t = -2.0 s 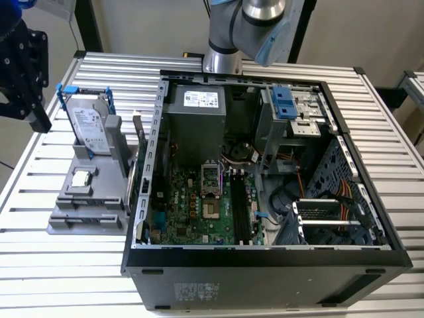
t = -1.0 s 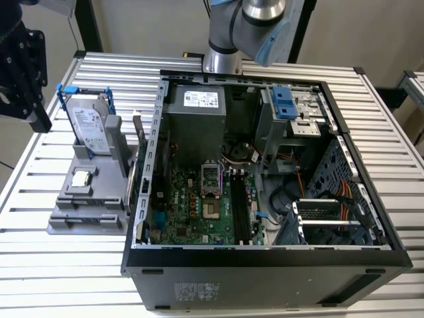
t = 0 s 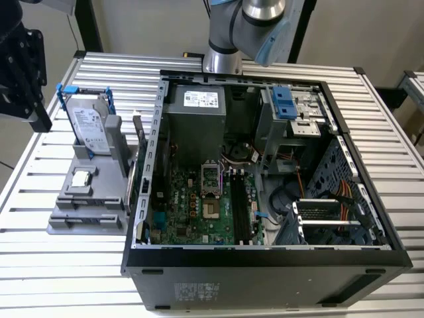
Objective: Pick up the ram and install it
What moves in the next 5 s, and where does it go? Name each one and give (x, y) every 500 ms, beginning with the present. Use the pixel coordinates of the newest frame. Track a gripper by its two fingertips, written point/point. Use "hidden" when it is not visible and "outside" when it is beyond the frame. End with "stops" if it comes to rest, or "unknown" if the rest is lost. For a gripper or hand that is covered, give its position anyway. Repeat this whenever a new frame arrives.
black robot gripper: (42, 131)/(46, 127) (42, 131)/(46, 126) (42, 130)/(45, 125) (42, 130)/(45, 125) (43, 130)/(45, 126) (44, 132)/(46, 127) (44, 134)/(47, 129) (45, 136)/(48, 131) (46, 138)/(49, 134) (47, 139)/(49, 134) (46, 142)/(51, 132)

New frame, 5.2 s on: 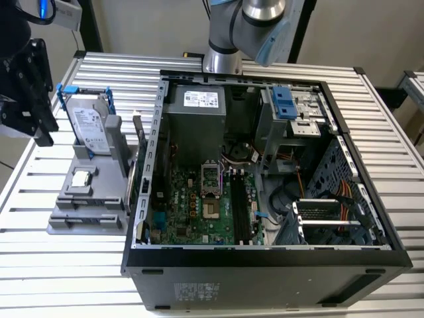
black robot gripper: (46, 145)/(52, 130) (42, 151)/(53, 123) (41, 153)/(54, 120) (42, 154)/(54, 121) (42, 155)/(56, 122) (43, 156)/(56, 123) (43, 157)/(57, 124) (44, 158)/(57, 125) (45, 159)/(58, 126) (46, 160)/(59, 128) (47, 162)/(60, 130)

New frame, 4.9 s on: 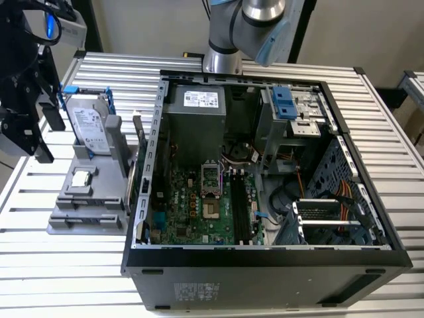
black robot gripper: (47, 162)/(60, 129) (48, 164)/(60, 131) (49, 166)/(62, 134) (50, 168)/(62, 135) (51, 170)/(63, 137) (52, 171)/(64, 139) (53, 173)/(65, 141) (53, 176)/(65, 144) (53, 179)/(65, 147) (54, 181)/(66, 149) (55, 182)/(67, 150)

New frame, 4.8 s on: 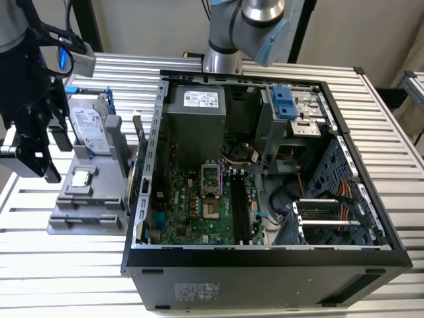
black robot gripper: (54, 182)/(66, 150) (56, 183)/(67, 151) (57, 184)/(68, 153) (57, 186)/(69, 155) (58, 187)/(70, 156) (59, 189)/(71, 158) (60, 190)/(72, 160) (61, 192)/(73, 161) (63, 194)/(74, 163) stops

